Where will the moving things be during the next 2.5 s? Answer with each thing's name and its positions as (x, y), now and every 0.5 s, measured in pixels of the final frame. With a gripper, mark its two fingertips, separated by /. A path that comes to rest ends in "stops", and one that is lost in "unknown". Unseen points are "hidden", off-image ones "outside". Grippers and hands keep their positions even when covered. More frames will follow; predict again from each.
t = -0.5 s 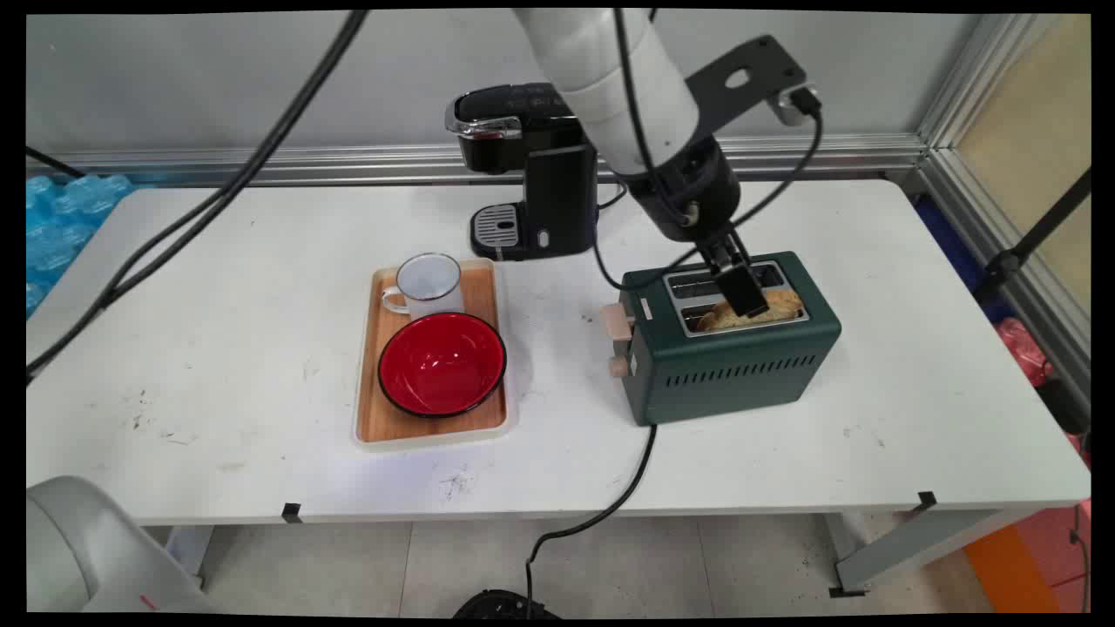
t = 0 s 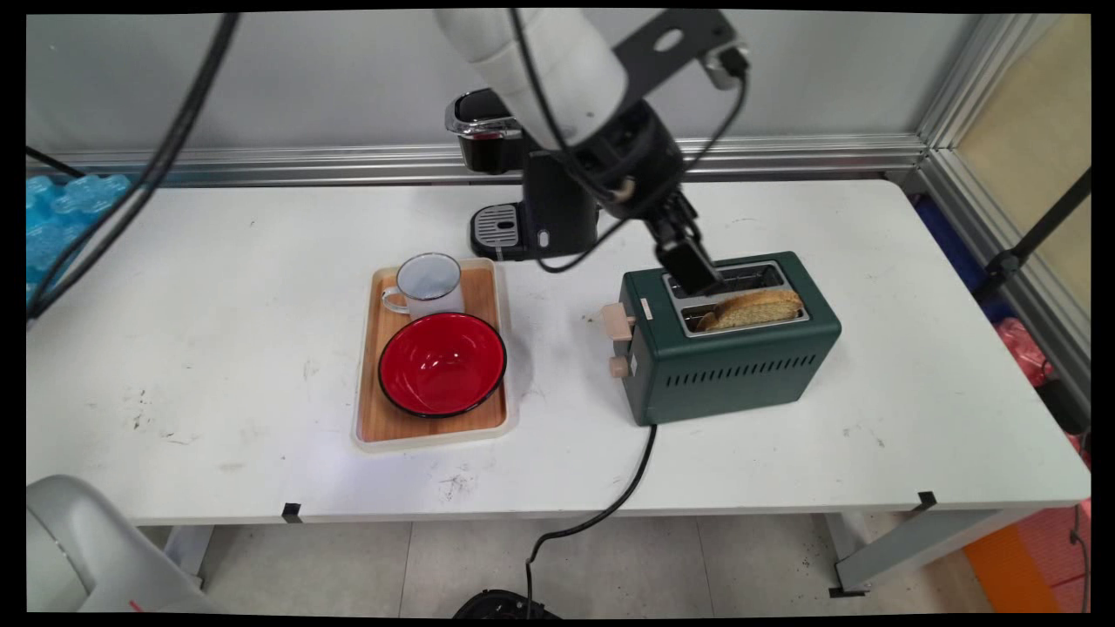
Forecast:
black robot gripper: (704, 291)/(697, 282) (637, 286)/(649, 281) (610, 293)/(626, 289) (602, 307)/(617, 302) (596, 317)/(618, 308) (596, 335)/(618, 326)

